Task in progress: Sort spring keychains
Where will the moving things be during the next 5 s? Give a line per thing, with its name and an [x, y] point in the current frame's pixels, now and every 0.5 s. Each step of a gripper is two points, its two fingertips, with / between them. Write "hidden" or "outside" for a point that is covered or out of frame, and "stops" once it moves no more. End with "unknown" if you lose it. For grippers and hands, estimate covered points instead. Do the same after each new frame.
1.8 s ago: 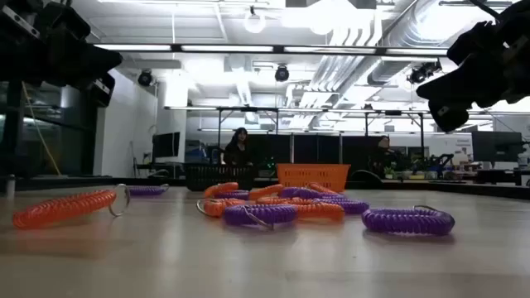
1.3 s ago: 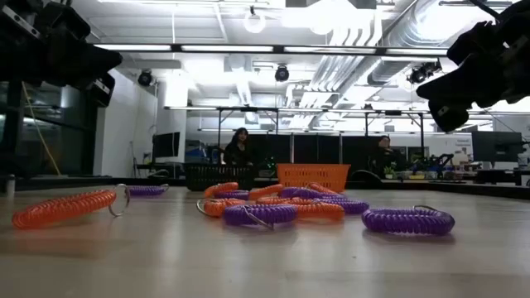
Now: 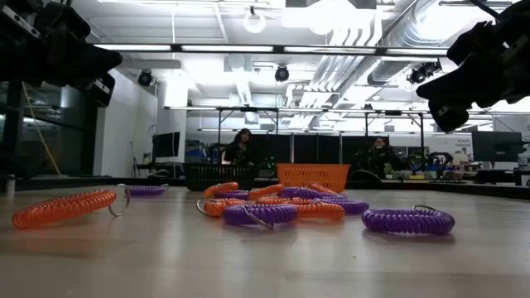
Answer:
robot's left gripper: [119, 60]/[119, 60] [120, 55]/[120, 55] [122, 51]/[122, 51] [144, 65]/[143, 59] [148, 69]/[150, 53] [134, 104]/[137, 98] [133, 154]/[135, 157] [135, 160]/[136, 163] [129, 160]/[131, 161] [135, 175]/[136, 179] [137, 188]/[140, 193]

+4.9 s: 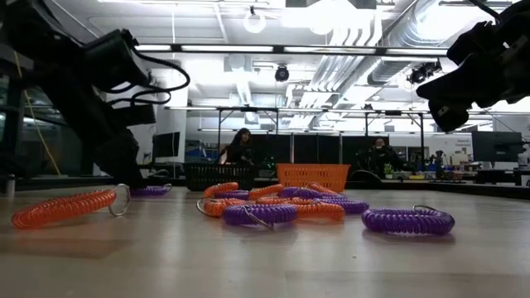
purple spring keychain: [149, 190] [146, 191] [146, 191] [178, 159] [204, 129] [206, 143] [212, 163] hidden hidden hidden hidden
robot's left gripper: [139, 185]/[142, 190] [135, 193]/[136, 196] [134, 195]/[134, 196] [180, 154]/[181, 154] [201, 121]/[203, 121] [203, 144]/[205, 143] [202, 161]/[205, 160] [206, 159]/[212, 157] [190, 131]/[196, 129] [153, 114]/[159, 111] [117, 108]/[122, 104]

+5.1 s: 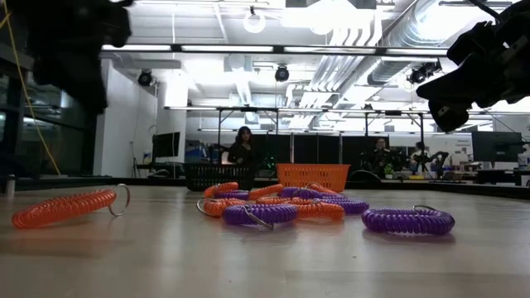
orange spring keychain: [68, 208] [68, 208] [68, 208] [68, 208] [68, 208] [69, 208] [70, 207] [70, 205] [72, 204] [114, 182] [233, 124]
robot's left gripper: [102, 110]/[106, 105] [55, 130]/[58, 122] [40, 178]/[42, 169] [59, 176]/[58, 159] [66, 206]/[73, 195] [70, 210]/[81, 199] [67, 222]/[79, 224] [60, 232]/[67, 238] [55, 237]/[57, 238] [124, 180]/[125, 180] [228, 136]/[229, 136]

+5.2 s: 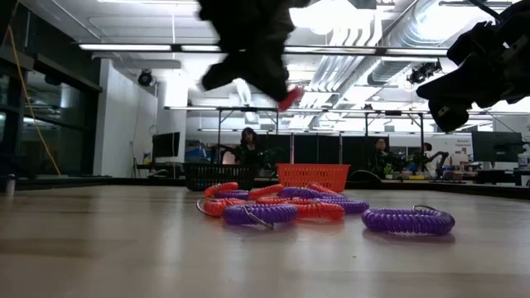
orange spring keychain: [289, 99] [325, 74] [318, 102] [311, 130] [306, 152] hidden hidden hidden hidden hidden hidden
robot's left gripper: [285, 106]/[286, 106] [319, 80]/[320, 79] [306, 125]/[307, 124] [298, 141]/[299, 141] [297, 144]/[303, 139] [306, 136]/[310, 133] [290, 123]/[290, 123] [240, 125]/[240, 125] [213, 139]/[213, 139] [226, 140]/[226, 140] [229, 148]/[236, 141]

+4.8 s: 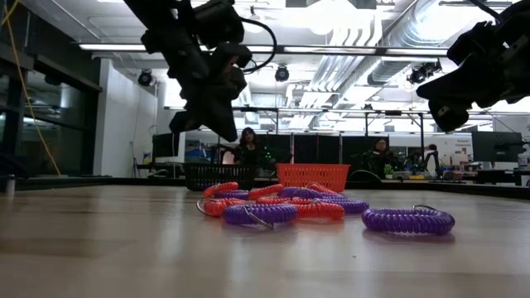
orange spring keychain: [221, 190] [221, 190] [221, 190] [221, 190] [218, 190] [215, 190] [226, 177] [256, 144] [285, 111] [299, 110] [302, 130]
robot's left gripper: [231, 139]/[233, 138] [230, 160]/[241, 150] [233, 169]/[245, 162] [221, 178]/[233, 172] [222, 194]/[234, 187] [221, 195]/[228, 192] [231, 184]/[234, 182] [242, 138]/[244, 137] [294, 105]/[296, 103] [312, 114]/[314, 112] [310, 136]/[312, 134]

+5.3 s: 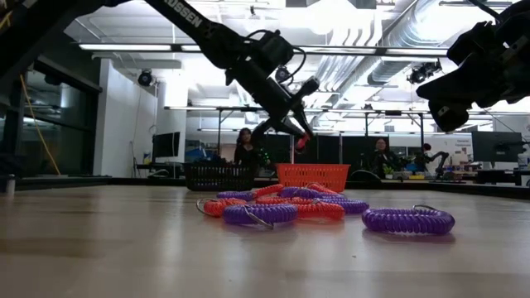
robot's left gripper: [307, 138]/[311, 135] [300, 141]/[311, 133] [296, 144]/[307, 136] [272, 133]/[284, 126] [232, 143]/[245, 140] [223, 140]/[238, 138] [210, 173]/[227, 173] [213, 177]/[231, 177] [211, 198]/[229, 200] [216, 199]/[227, 200] [220, 200]/[225, 200]

